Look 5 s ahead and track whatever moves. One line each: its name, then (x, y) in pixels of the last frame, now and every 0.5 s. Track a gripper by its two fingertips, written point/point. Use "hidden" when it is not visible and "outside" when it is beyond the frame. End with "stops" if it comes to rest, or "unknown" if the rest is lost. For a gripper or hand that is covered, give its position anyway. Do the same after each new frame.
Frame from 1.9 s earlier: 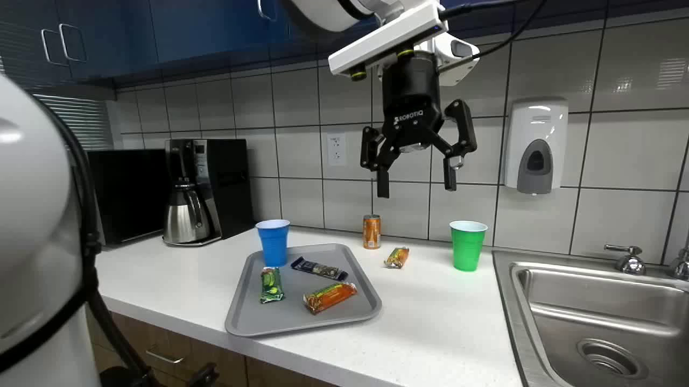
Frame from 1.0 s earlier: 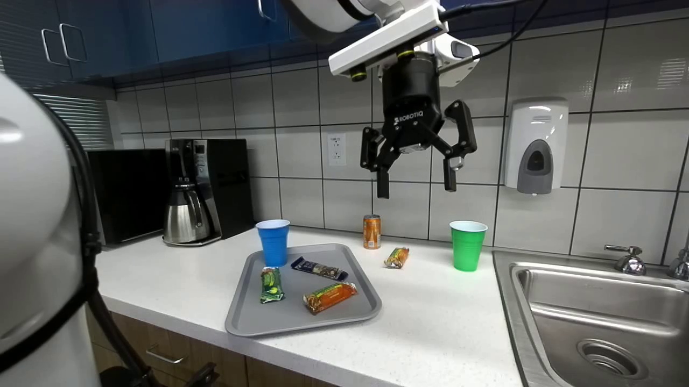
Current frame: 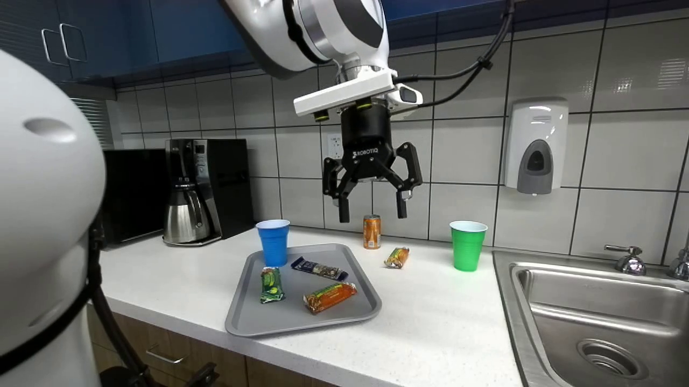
gripper: (403, 219)/(349, 223) (380, 223)/(331, 225) (356, 225)/(311, 225) (330, 230)/(287, 230) (317, 243)/(275, 244) (312, 250)/(272, 251) stops

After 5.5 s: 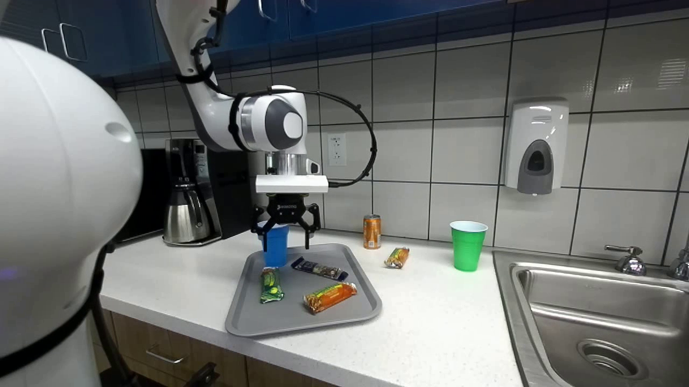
green snack bar: (271, 285) (271, 285) (271, 285) (271, 285) (271, 285) (271, 285) (271, 285) (271, 285) (271, 285) (270, 282) (259, 273)
gripper: (306, 247)/(268, 250) (295, 253)/(258, 256) (293, 259)/(256, 264) (294, 263)/(259, 270) (292, 267)/(258, 274) (289, 268)/(255, 275) (288, 273)/(253, 279) (283, 279)/(257, 283) (278, 282)/(262, 285) (278, 278)/(262, 281) (267, 267)/(252, 270)

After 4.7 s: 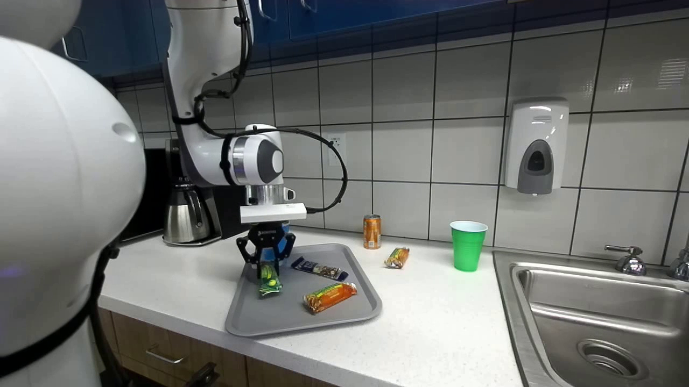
green snack bar: (269, 279) (254, 270) (235, 260) (220, 255) (212, 258) (210, 264) (209, 268) stops
gripper: (276, 274)/(260, 277) (262, 265)/(247, 268) (244, 257)/(228, 260) (228, 252)/(212, 255) (220, 256)/(205, 259) (218, 261)/(202, 264) (219, 262)/(198, 266) (226, 254)/(191, 261) (229, 247)/(195, 254) (235, 245)/(200, 251) (243, 250)/(206, 254)

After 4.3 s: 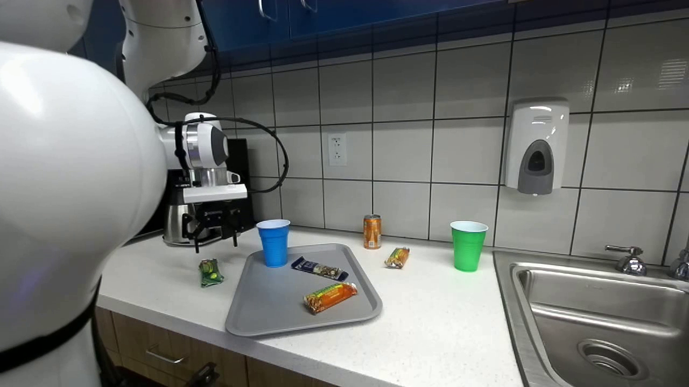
gripper: (234, 245)/(200, 251) (239, 248)/(203, 253) (253, 252)/(216, 256) (273, 256)/(236, 260) (292, 257)/(256, 262) (307, 255)/(273, 261) (316, 258)/(284, 266) (319, 256)/(290, 265) (321, 256)/(294, 266) (321, 259)/(295, 269) (321, 261)/(295, 272)

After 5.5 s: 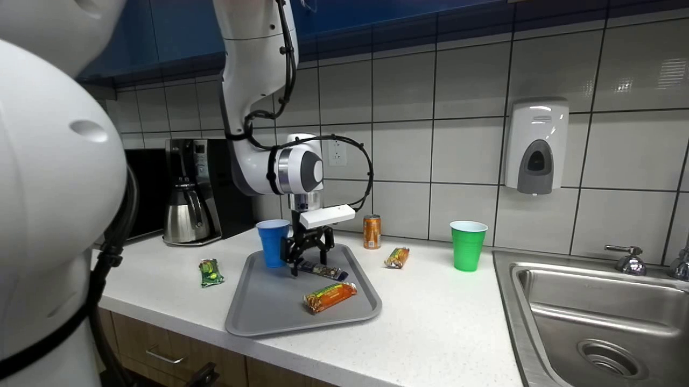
dark blue snack bar: (319, 269) (318, 272) (318, 271) (323, 266) (329, 261) (335, 255) (345, 257) (356, 258) (369, 260) (383, 261) (394, 264)
gripper: (322, 264)/(296, 275) (317, 269)/(306, 274) (317, 269)/(307, 273) (318, 265)/(308, 269) (325, 259)/(315, 263) (336, 254)/(326, 258) (346, 255)/(336, 259) (360, 257)/(348, 260) (377, 257)/(365, 259) (390, 261)/(377, 263) (403, 265)/(389, 266)

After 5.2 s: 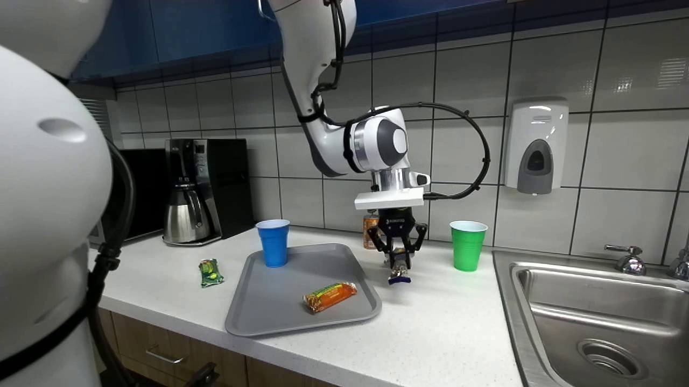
dark blue snack bar: (398, 266) (405, 274) (406, 280) stops
gripper: (408, 268)/(395, 269) (417, 277)/(403, 277) (419, 281)/(406, 281) (419, 282)/(398, 281) (423, 273)/(388, 271) (408, 262)/(375, 258) (398, 256)/(364, 252) (378, 259)/(344, 254) (358, 261)/(326, 256) (348, 263)/(317, 257) (343, 274)/(313, 266)

